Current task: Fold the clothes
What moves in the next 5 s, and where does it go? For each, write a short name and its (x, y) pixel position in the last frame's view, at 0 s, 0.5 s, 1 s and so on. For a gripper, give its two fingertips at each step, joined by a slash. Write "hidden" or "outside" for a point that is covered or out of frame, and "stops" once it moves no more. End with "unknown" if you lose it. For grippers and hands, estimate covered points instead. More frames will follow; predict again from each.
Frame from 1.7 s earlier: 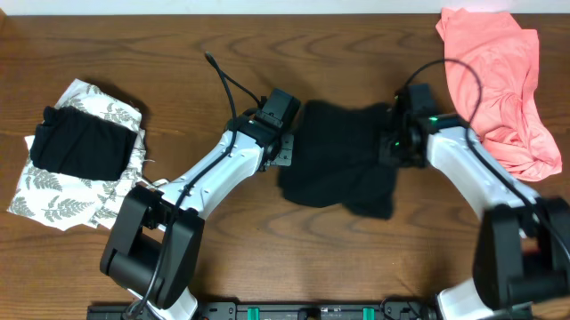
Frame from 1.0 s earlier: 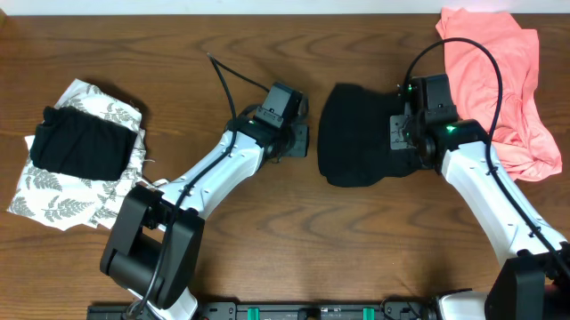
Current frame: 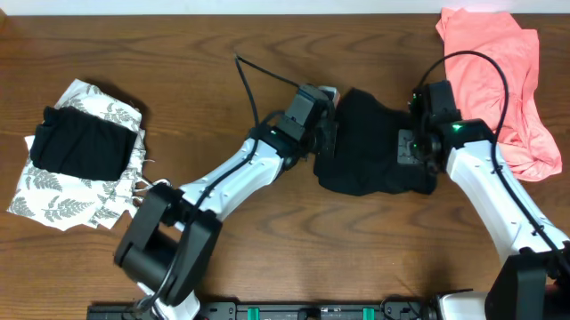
black garment: (374, 148) (384, 154) (387, 156) (387, 156) (387, 156) (362, 159) (342, 161) (338, 162) (337, 162) (331, 169) (348, 157)
robot's left gripper: (336, 132)/(338, 133) (339, 173)/(340, 173) (318, 195)/(319, 195) (342, 143)/(346, 145) (343, 167)/(344, 167) (290, 172)/(290, 172) (272, 160)/(273, 160) (315, 123)/(319, 124) (316, 145)/(319, 146) (311, 157)/(311, 157) (312, 150)/(315, 151)
robot's right gripper: (413, 150)/(414, 150) (411, 153)/(447, 160) (414, 141)/(456, 155) (400, 116)/(439, 123) (423, 90)/(467, 96) (424, 93)/(468, 100) (411, 129)/(451, 140) (393, 160)/(428, 178) (375, 159)/(402, 178) (378, 159)/(380, 160) (417, 104)/(417, 104)

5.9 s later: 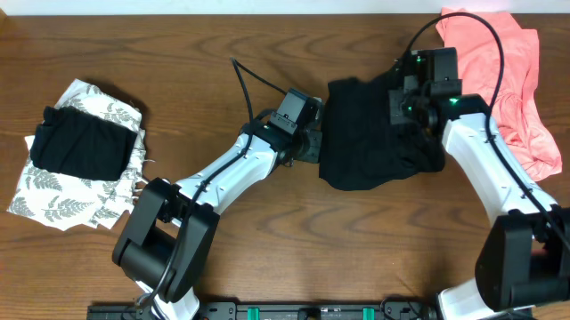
black garment: (378, 135) (362, 138) (350, 140) (350, 140) (348, 140) (341, 140) (332, 139) (324, 139) stops
robot's left gripper: (314, 143)/(317, 144) (289, 132)/(292, 133) (266, 122)/(270, 123) (264, 122)/(268, 122) (264, 122)/(268, 122) (264, 122)/(268, 123) (285, 135)/(286, 135) (280, 149)/(281, 149) (284, 152)/(285, 152) stops
robot's right gripper: (394, 101)/(394, 101) (346, 112)/(346, 112) (314, 138)/(331, 130) (372, 97)/(388, 95) (389, 138)/(394, 138) (335, 148)/(339, 147) (367, 153)/(376, 152) (351, 172)/(373, 167) (344, 169)/(367, 160) (335, 169)/(359, 155) (347, 168)/(348, 167)

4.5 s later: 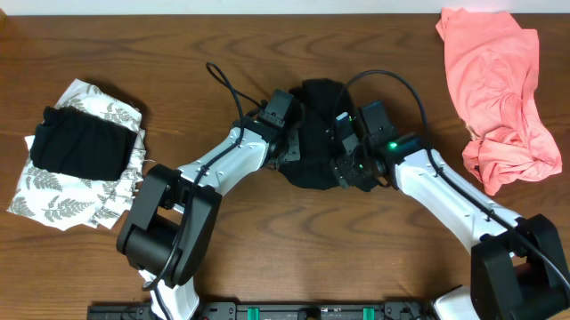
robot's left gripper: (286, 150)/(287, 150) (286, 150)/(287, 150) (285, 153)/(286, 153) (252, 124)/(254, 124) (253, 126)/(255, 126) (286, 124)/(293, 125) (308, 143)/(315, 145) (268, 123)/(288, 122) (276, 140)/(294, 137) (276, 143)/(297, 140) (266, 136)/(290, 132)
robot's right gripper: (335, 169)/(359, 155) (347, 168)/(348, 167) (373, 148)/(373, 148) (324, 169)/(327, 166) (315, 183)/(334, 164) (353, 139)/(393, 129) (339, 141)/(369, 142) (349, 136)/(364, 137) (341, 128)/(341, 128) (337, 138)/(337, 138) (337, 138)/(337, 138)

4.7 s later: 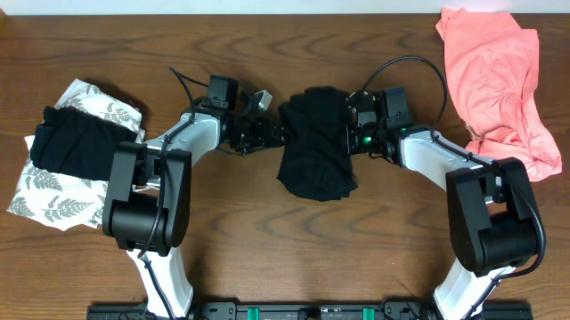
black garment: (316, 145) (316, 145) (310, 141) (303, 137) (297, 132) (208, 132) (118, 132) (82, 135) (81, 138) stops
robot's left gripper: (272, 142)/(295, 138) (280, 131)/(302, 127) (309, 143)/(325, 137) (322, 154)/(323, 154) (295, 118)/(296, 117) (167, 57)/(169, 56) (51, 104)/(52, 102) (82, 148)/(84, 138) (44, 182)/(44, 145) (57, 130)/(82, 102) (205, 133)/(249, 142)
robot's right gripper: (337, 138)/(337, 138) (337, 139)/(337, 139) (338, 139)/(338, 139) (338, 139)/(338, 139) (366, 127)/(367, 126) (372, 130)/(373, 130) (373, 134)/(373, 134) (374, 139)/(374, 139) (374, 138)/(374, 138) (375, 136)/(376, 136) (410, 113)/(431, 113)

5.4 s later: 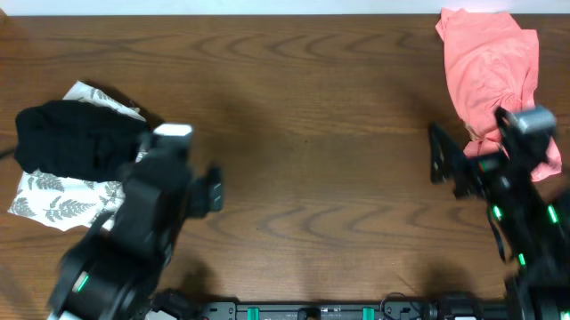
robot's left gripper: (152, 161)/(210, 164) (116, 192)/(178, 187) (116, 192)/(178, 187) (116, 192)/(178, 187) (115, 192)/(176, 186) (115, 192)/(176, 186) (115, 192)/(176, 186) (105, 190)/(166, 179) (142, 193)/(191, 187) (161, 195)/(205, 193) (158, 193)/(203, 190)
robot's right gripper: (433, 126)/(493, 112) (438, 154)/(500, 140) (429, 163)/(488, 148) (430, 180)/(487, 173) (408, 205)/(455, 199) (401, 203)/(446, 198) stops

